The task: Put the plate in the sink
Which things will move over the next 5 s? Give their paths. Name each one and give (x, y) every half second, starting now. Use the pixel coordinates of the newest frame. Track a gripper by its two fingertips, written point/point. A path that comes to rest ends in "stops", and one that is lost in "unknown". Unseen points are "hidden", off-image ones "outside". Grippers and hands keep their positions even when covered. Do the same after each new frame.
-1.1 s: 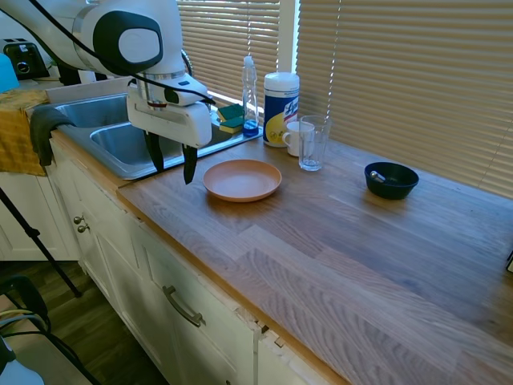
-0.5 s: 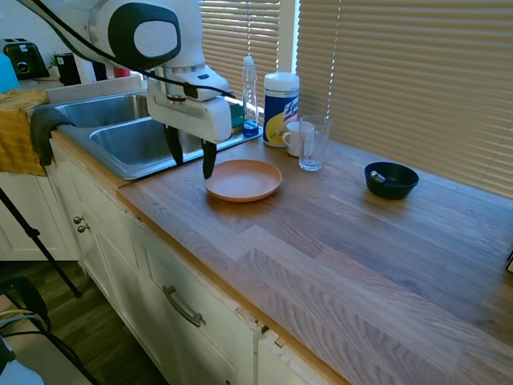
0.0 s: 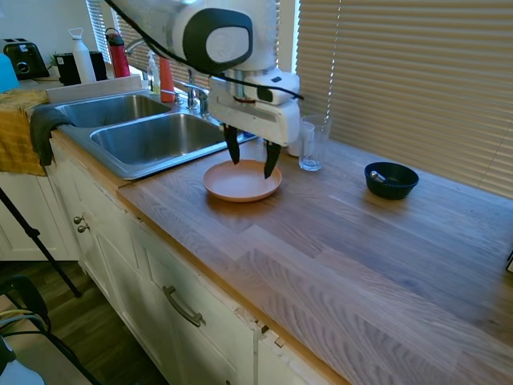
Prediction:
orange plate: (242, 180) (242, 180) (242, 180) (239, 180) (234, 178) (229, 177) (222, 166) (200, 142) (171, 122) (158, 125) hidden
gripper: (267, 174)/(238, 161) (287, 184)/(257, 171) (277, 194)/(247, 180) (271, 193)/(246, 181) (266, 192)/(251, 184) (261, 188)/(258, 186) (257, 183)/(257, 183) (241, 150)/(241, 150) (207, 127)/(207, 127) (186, 121)/(186, 121) (174, 140)/(174, 140)

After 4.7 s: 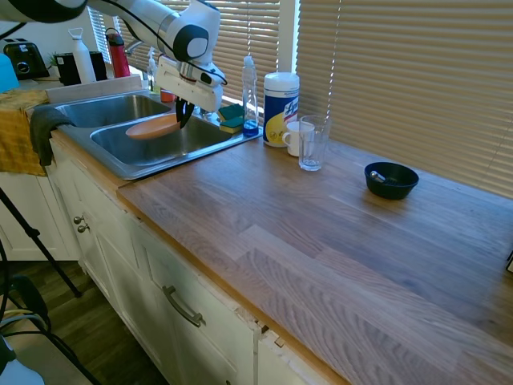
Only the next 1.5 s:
gripper: (181, 124)/(181, 124) (171, 150)/(171, 150) (169, 151)/(167, 150) (176, 137)/(165, 132)

